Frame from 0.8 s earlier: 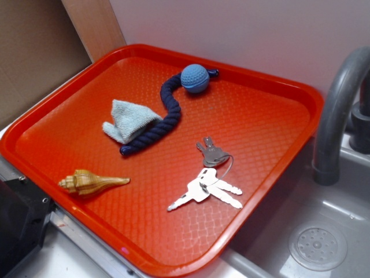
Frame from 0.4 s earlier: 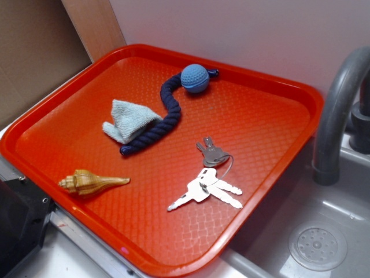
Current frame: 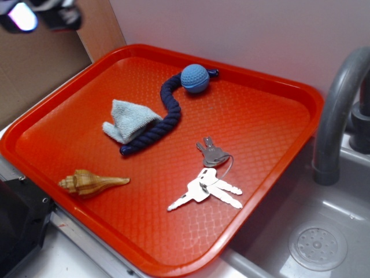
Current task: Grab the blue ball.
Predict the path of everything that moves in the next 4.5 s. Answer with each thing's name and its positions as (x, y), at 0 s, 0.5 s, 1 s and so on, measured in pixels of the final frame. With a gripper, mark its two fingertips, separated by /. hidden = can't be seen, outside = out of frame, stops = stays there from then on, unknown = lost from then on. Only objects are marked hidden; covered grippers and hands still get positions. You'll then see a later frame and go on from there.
blue ball: (195, 79) (195, 79) (196, 79) (197, 79) (199, 79) (208, 83) (213, 86) (204, 80) (153, 47) (108, 28)
robot's right gripper: (37, 26)/(74, 24) (83, 37)/(123, 34) (84, 37)/(124, 34) (130, 50)/(167, 45) (168, 68)/(201, 66) (191, 75)/(216, 77) (202, 78)/(218, 80) (200, 78)/(211, 80) (144, 36)/(153, 37) (84, 15)/(94, 16)

